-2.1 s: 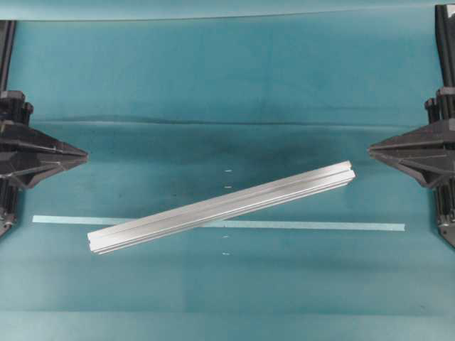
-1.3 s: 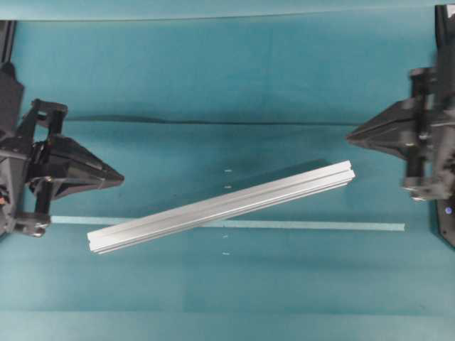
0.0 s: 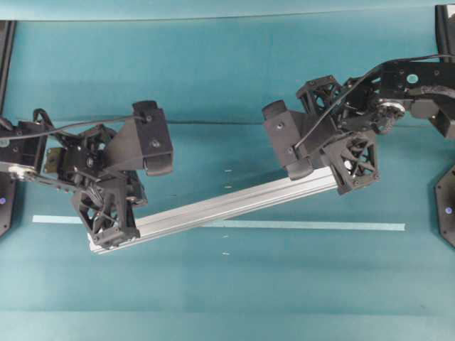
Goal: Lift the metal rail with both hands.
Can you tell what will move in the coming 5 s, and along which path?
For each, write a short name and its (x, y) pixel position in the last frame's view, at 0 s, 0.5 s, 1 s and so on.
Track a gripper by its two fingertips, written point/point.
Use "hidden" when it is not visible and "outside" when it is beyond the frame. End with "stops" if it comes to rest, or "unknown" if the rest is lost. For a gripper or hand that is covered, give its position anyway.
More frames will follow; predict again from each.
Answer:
silver metal rail: (221, 207) (221, 207) (221, 207) (221, 207) (221, 207) (221, 207) (221, 207) (219, 200) (216, 182) (214, 162) (212, 143)
robot's left gripper: (149, 201)/(149, 202) (147, 182)/(157, 232) (155, 192)/(166, 239) (152, 204)/(163, 249) (153, 208)/(164, 251) (154, 215)/(161, 244) (156, 222)/(160, 238) (150, 218)/(154, 234) (132, 192)/(138, 211) (116, 172)/(122, 195) (119, 169)/(125, 193)
robot's right gripper: (310, 165)/(304, 153) (316, 186)/(294, 140) (317, 197)/(296, 153) (307, 203)/(289, 160) (310, 210)/(293, 169) (306, 204)/(294, 174) (305, 199)/(298, 181) (306, 192)/(298, 174) (323, 163)/(313, 141) (321, 127)/(311, 101) (331, 126)/(322, 99)

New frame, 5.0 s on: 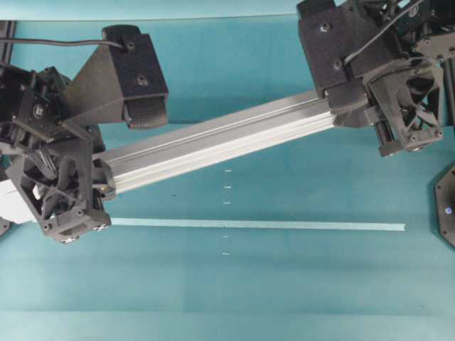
silver metal rail: (212, 143) (220, 136) (229, 130) (233, 131) (231, 152) (231, 180) (228, 194) (227, 200) (227, 205) stops
robot's left gripper: (119, 170)/(126, 193) (118, 130)/(122, 154) (119, 117)/(122, 141) (119, 115)/(122, 139) (138, 141)/(140, 162) (146, 169)/(149, 187) (150, 186)/(152, 203) (146, 197)/(148, 214) (148, 199)/(150, 215) stops
robot's right gripper: (331, 126)/(321, 99) (356, 153)/(352, 125) (360, 151)/(360, 124) (361, 153)/(361, 126) (348, 177)/(348, 154) (331, 198)/(331, 177) (318, 208)/(317, 189) (318, 221)/(316, 202) (315, 225)/(314, 206) stops

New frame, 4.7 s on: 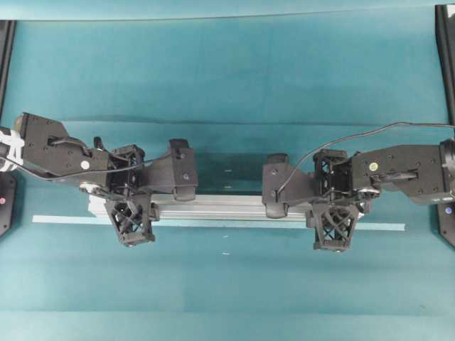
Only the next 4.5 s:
robot's left gripper: (148, 196)/(150, 212) (151, 197)/(153, 213) (157, 201)/(158, 217) (152, 188)/(157, 231) (145, 184)/(150, 229) (133, 167)/(136, 217) (123, 151)/(122, 207) (98, 129)/(92, 189) (84, 122)/(76, 184) (84, 122)/(76, 184)
robot's right gripper: (313, 226)/(312, 207) (313, 226)/(311, 208) (312, 227)/(311, 209) (315, 243)/(315, 199) (310, 233)/(311, 188) (308, 192)/(314, 143) (340, 174)/(344, 119) (387, 155)/(389, 94) (406, 151)/(406, 88) (406, 151)/(407, 89)

